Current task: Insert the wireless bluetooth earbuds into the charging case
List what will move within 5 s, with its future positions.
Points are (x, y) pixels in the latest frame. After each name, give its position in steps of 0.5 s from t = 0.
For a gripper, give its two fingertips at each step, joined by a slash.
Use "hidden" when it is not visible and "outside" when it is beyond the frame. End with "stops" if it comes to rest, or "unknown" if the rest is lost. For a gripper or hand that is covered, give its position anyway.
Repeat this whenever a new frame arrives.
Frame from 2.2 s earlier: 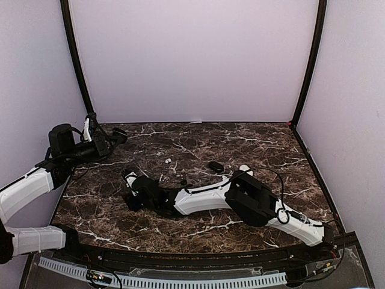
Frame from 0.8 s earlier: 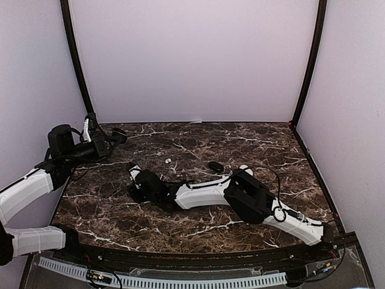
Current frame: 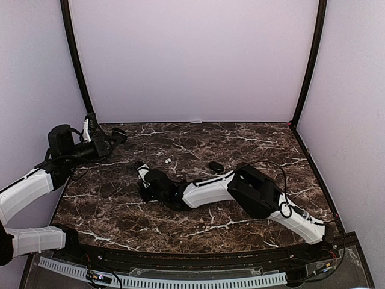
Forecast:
open black charging case: (119, 135) (122, 140) (147, 158) (160, 170) (173, 182) (180, 187) (180, 186) (179, 185) (181, 190) (183, 196) (185, 204)
black earbud: hidden hidden (199, 201) (206, 202) (214, 203) (211, 204) (210, 206) (209, 205) (210, 207) (211, 209) (207, 210)
robot's left gripper: (118, 141)/(120, 139) (121, 145)/(123, 144) (146, 163)/(147, 163) (167, 181)/(168, 184) (175, 193)/(176, 197) (175, 192)/(176, 196) (175, 190)/(175, 194) (175, 190)/(175, 194) (174, 190)/(175, 194) (177, 198)/(178, 203) (181, 208)/(180, 213)
robot's right gripper: (140, 183)/(143, 181) (173, 200)/(175, 198) (199, 200)/(201, 198) (211, 194)/(214, 193) (226, 205)/(229, 204) (208, 203)/(212, 200) (214, 213)/(223, 205) (208, 206)/(214, 201) (215, 205)/(218, 203) (212, 212)/(213, 210) (208, 209)/(209, 208)

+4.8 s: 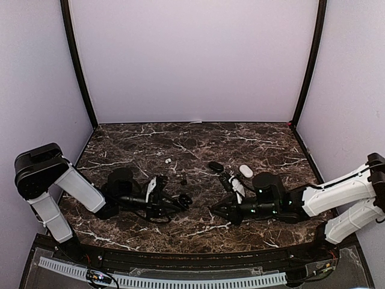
open black charging case: (185, 200) (186, 207) (188, 214) (188, 216) (188, 219) (188, 219) (189, 219) (191, 222) (192, 224) (192, 226) (191, 227)
black earbud: (210, 208) (204, 212) (198, 216) (196, 218) (194, 221) (195, 223) (196, 224) hidden hidden hidden hidden
robot's left gripper: (180, 205)/(180, 209) (182, 211)/(181, 216) (182, 216)/(181, 221) (183, 219)/(181, 225) (183, 220)/(182, 225) (182, 219)/(181, 224) (183, 219)/(181, 225) (183, 221)/(182, 226) (187, 225)/(185, 229) (186, 227)/(184, 232) (186, 228)/(184, 232)
robot's right gripper: (211, 210)/(212, 208) (206, 211)/(206, 210) (198, 217)/(199, 215) (195, 221)/(196, 219) (193, 223)/(194, 221) (196, 226)/(197, 224) (196, 227)/(197, 224) (195, 227)/(196, 225) (196, 232)/(197, 229) (200, 235)/(200, 233) (200, 237)/(200, 234)

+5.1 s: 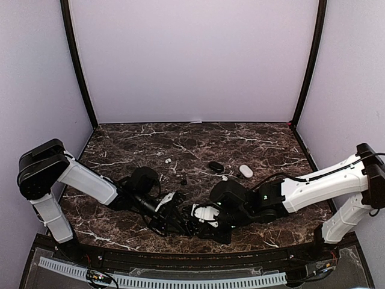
open black charging case: (191, 228) (191, 229) (190, 230) (189, 231) (189, 232) (188, 234) (188, 234) (186, 234) (186, 230) (186, 226) (187, 223)
robot's left gripper: (186, 228)/(184, 232) (185, 229)/(183, 233) (185, 230)/(182, 234) (185, 231)/(183, 235) (184, 233)/(182, 237) (184, 235)/(181, 238) (185, 234)/(182, 237) (182, 235)/(179, 238) (180, 233)/(177, 236) (180, 227)/(177, 231) (181, 226)/(177, 229)
robot's right gripper: (199, 237)/(200, 234) (197, 238)/(197, 235) (196, 240)/(196, 237) (194, 240)/(194, 238) (194, 241)/(194, 238) (193, 241)/(193, 238) (192, 241)/(192, 239) (189, 240)/(189, 237) (187, 238)/(187, 235) (185, 233)/(185, 224) (184, 230)/(184, 218)

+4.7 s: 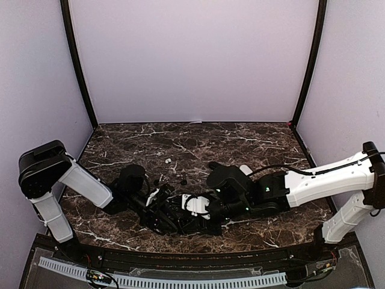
open black charging case: (186, 225) (187, 222) (188, 217) (189, 215) (189, 213) (189, 213) (189, 213) (189, 214) (189, 214) stops
robot's left gripper: (180, 226)/(177, 229) (181, 225)/(177, 229) (183, 219)/(180, 223) stops
robot's right gripper: (183, 230)/(183, 219) (188, 226)/(188, 214) (204, 216)/(205, 211) (202, 217)/(202, 217) (200, 215)/(200, 215) (196, 219)/(196, 219) (197, 220)/(197, 218) (210, 218)/(211, 210) (204, 225)/(203, 215) (196, 226)/(195, 217) (191, 227)/(189, 219)

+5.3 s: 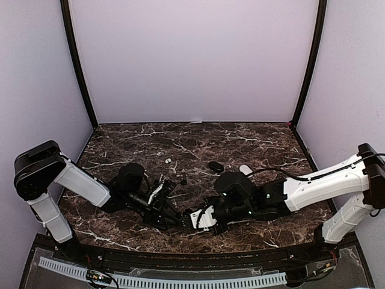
open black charging case: (188, 217) (188, 217) (188, 214) (185, 204) (182, 193) stops
robot's left gripper: (183, 220)/(180, 223) (183, 219)/(181, 223) (183, 219)/(181, 223) (184, 215)/(183, 219) (176, 197)/(176, 201) stops
robot's right gripper: (190, 225)/(188, 221) (194, 222)/(194, 219) (198, 216)/(198, 216) (202, 213)/(202, 212) (212, 241)/(214, 234) (206, 241)/(209, 232) (206, 243)/(208, 234) (201, 244)/(204, 235) (198, 242)/(200, 234) (196, 240)/(197, 233) (195, 238)/(196, 235)

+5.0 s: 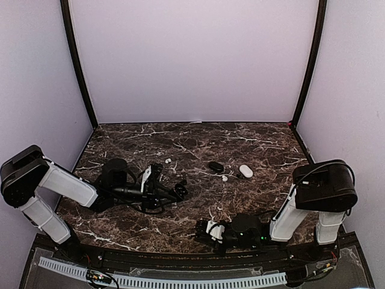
open black charging case: (180, 191) (181, 194) (182, 198) (185, 203) (187, 208) (188, 211) (188, 214) (188, 215) (188, 216) (186, 219) (185, 220)
black earbud: (197, 237) (199, 231) (200, 226) (204, 216) (203, 209) (195, 210) hidden hidden hidden hidden hidden
robot's left gripper: (175, 195)/(175, 199) (175, 198)/(175, 202) (176, 202)/(176, 206) (179, 206)/(178, 210) (181, 211)/(180, 215) (182, 213)/(181, 217) (182, 217)/(181, 220) (183, 217)/(181, 221) (183, 219)/(182, 223) stops
robot's right gripper: (195, 238)/(196, 235) (199, 235)/(200, 232) (204, 227)/(205, 223) (209, 217)/(210, 213) (207, 212)/(208, 208) (197, 211)/(198, 207) (194, 214)/(194, 210) (192, 215)/(192, 211) (191, 215)/(191, 211) (190, 217)/(190, 213) (188, 217)/(188, 213)

